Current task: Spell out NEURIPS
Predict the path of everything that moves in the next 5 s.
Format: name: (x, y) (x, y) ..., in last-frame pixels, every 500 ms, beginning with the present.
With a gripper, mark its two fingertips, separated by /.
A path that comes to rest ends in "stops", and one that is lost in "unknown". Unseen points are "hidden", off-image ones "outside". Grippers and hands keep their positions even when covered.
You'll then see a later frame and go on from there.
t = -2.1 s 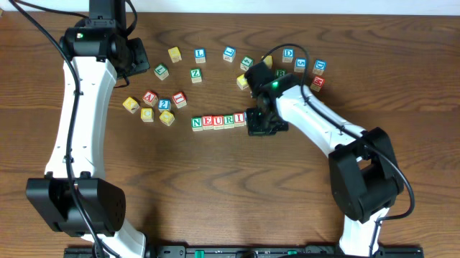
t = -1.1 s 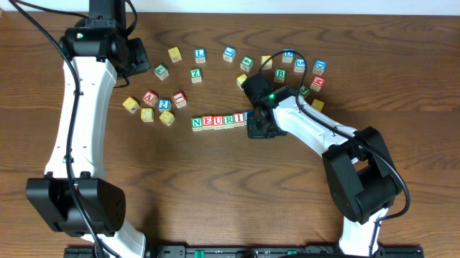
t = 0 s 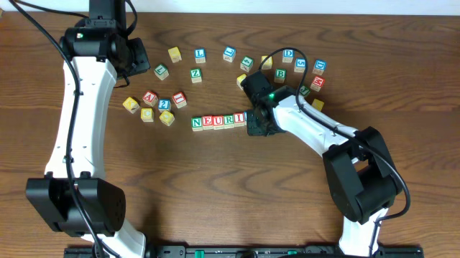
robot's left gripper: (125, 66)/(137, 63) (125, 80)/(134, 77) (141, 113)/(147, 111) (160, 122)/(164, 121) (170, 125)/(173, 124) (175, 125)/(178, 124) (176, 125)/(179, 125) (178, 126)/(181, 125) (187, 123)/(190, 122) stops
robot's right gripper: (262, 129)/(262, 129) (275, 108)/(275, 108) (277, 114)/(277, 114) stops

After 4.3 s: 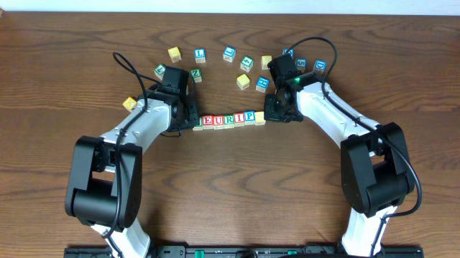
robot's left gripper: (187, 121)/(190, 120) (187, 120)/(190, 120) (188, 119)/(192, 119) (192, 117)/(195, 117) (192, 117)/(195, 116) (192, 117)/(195, 116) (191, 120)/(194, 120) (176, 111)/(180, 110) (137, 99)/(145, 97) (130, 101)/(152, 95) (124, 102)/(158, 94)
robot's right gripper: (276, 116)/(276, 116) (276, 116)/(276, 116) (275, 115)/(275, 115) (275, 115)/(275, 115) (275, 115)/(275, 115) (271, 119)/(271, 119) (274, 121)/(274, 121) (283, 104)/(283, 104) (296, 94)/(300, 94) (293, 94)/(303, 95) (289, 94)/(307, 95)

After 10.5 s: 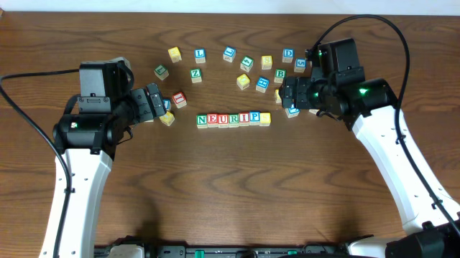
robot's left gripper: (123, 103)/(160, 94) (123, 103)/(160, 94) (123, 103)/(160, 94) (123, 103)/(160, 94) (123, 103)/(160, 94) (123, 103)/(160, 94) (123, 103)/(160, 94) (123, 103)/(160, 94) (121, 103)/(158, 94) (111, 107)/(151, 103) (117, 143)/(155, 141)
robot's right gripper: (281, 91)/(314, 92) (280, 89)/(315, 90) (284, 91)/(320, 92) (298, 66)/(338, 60) (336, 115)/(379, 114) (332, 140)/(372, 139) (327, 147)/(366, 145) stops

